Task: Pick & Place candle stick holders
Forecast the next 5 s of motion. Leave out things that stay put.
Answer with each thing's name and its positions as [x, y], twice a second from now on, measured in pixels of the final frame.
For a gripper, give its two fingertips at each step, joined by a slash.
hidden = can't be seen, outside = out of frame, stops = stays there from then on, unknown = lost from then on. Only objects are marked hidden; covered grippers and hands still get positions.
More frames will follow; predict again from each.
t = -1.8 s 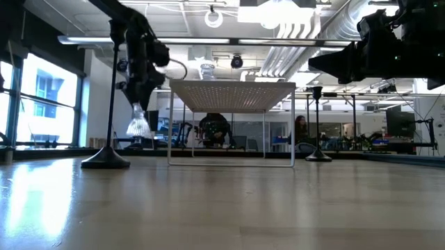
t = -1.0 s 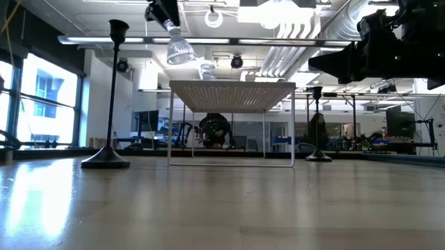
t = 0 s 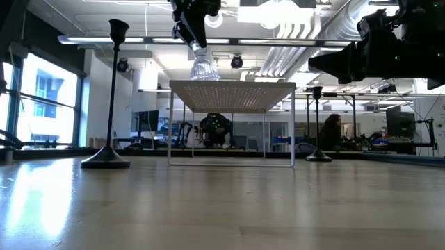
robot's left gripper: [199, 56]/[203, 49] [198, 64]/[201, 59] [202, 64]/[206, 59] [201, 65]/[205, 58] [199, 36]/[202, 27] [188, 23]/[188, 22] [165, 31]/[165, 31] [138, 47]/[138, 47] [131, 67]/[131, 67] stops
robot's right gripper: [309, 61]/[309, 61] [309, 61]/[309, 61] [309, 60]/[309, 60] [309, 60]/[309, 60] [309, 60]/[309, 60] [309, 66]/[309, 66] [309, 70]/[309, 70] [287, 57]/[287, 57] outside outside outside

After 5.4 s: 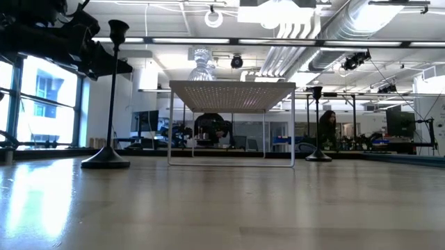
tall black candlestick holder: hidden hidden hidden hidden hidden hidden [326, 22] [289, 25] [270, 41] [252, 57] [249, 62]
robot's right gripper: outside outside outside outside outside outside outside outside [248, 1]/[251, 7] [244, 21]/[247, 25] [241, 32]/[245, 36]

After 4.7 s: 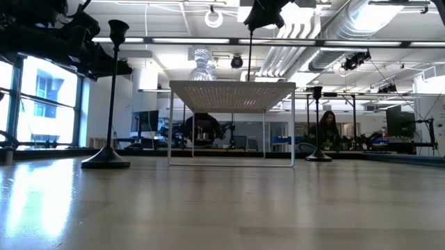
tall black candlestick holder: [111, 95] [111, 95] [111, 95] [111, 95] [111, 95] [111, 95] [111, 95] [111, 95] [111, 95] [121, 91] [138, 83]
robot's left gripper: [131, 70]/[131, 70] [131, 70]/[131, 70] [131, 70]/[131, 70] [131, 70]/[131, 70] [131, 71]/[131, 71] [129, 66]/[129, 66] [125, 71]/[123, 67] [118, 62]/[108, 51] [121, 63]/[111, 53] [125, 64]/[118, 55] [133, 42]/[133, 41]
robot's right gripper: [244, 23]/[247, 27] [241, 31]/[245, 35] [243, 33]/[247, 37] [241, 31]/[246, 36] [250, 2]/[254, 6] [247, 7]/[247, 7] [266, 8]/[266, 8] [283, 5]/[283, 5] stops

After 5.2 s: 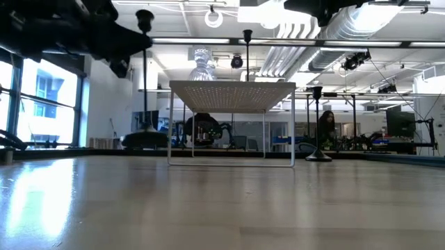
tall black candlestick holder: [145, 81] [196, 94] [241, 97] stops
robot's left gripper: [148, 41]/[147, 40] [213, 43]/[213, 42] [246, 62]/[246, 61] [249, 59]/[249, 58] [245, 63]/[246, 55] [218, 35]/[214, 24] [191, 15]/[191, 15] [170, 62]/[170, 62] [165, 75]/[165, 75] stops
robot's right gripper: [283, 5]/[283, 6] [283, 6]/[283, 6] [283, 7]/[283, 7] [283, 7]/[283, 7] [283, 8]/[283, 9] [284, 11]/[284, 11] [282, 15]/[282, 15] [274, 15]/[274, 16] [265, 27]/[265, 36] [247, 16]/[247, 32] [239, 23]/[238, 40]

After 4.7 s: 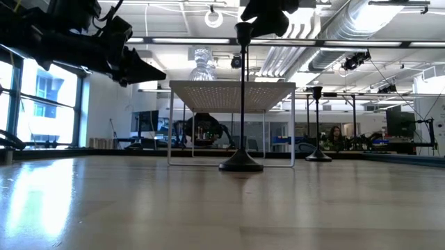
tall black candlestick holder: [243, 97] [243, 97] [232, 82] [231, 44] [246, 29] [255, 45] [255, 54] stops
robot's right gripper: [243, 20]/[243, 37] [239, 31]/[238, 45] [237, 32]/[237, 40] outside outside [257, 6]/[260, 13] [251, 21]/[254, 26] [251, 21]/[255, 26] [249, 16]/[254, 24] outside outside

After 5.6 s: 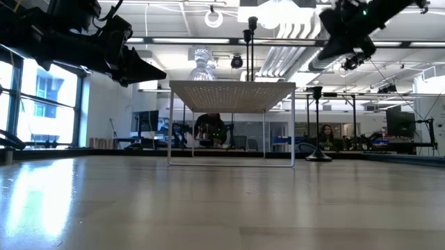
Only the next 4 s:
tall black candlestick holder: [318, 124] [318, 124] [318, 124] [318, 124] [318, 124] [315, 109] [315, 62] [290, 50] [258, 49]
robot's right gripper: [315, 53]/[315, 53] [325, 85]/[331, 87] [318, 94]/[333, 96] [309, 99]/[324, 100] [306, 96]/[317, 97] [307, 83]/[313, 84] [310, 35]/[316, 37] [273, 7]/[277, 12] [246, 17]/[250, 21]

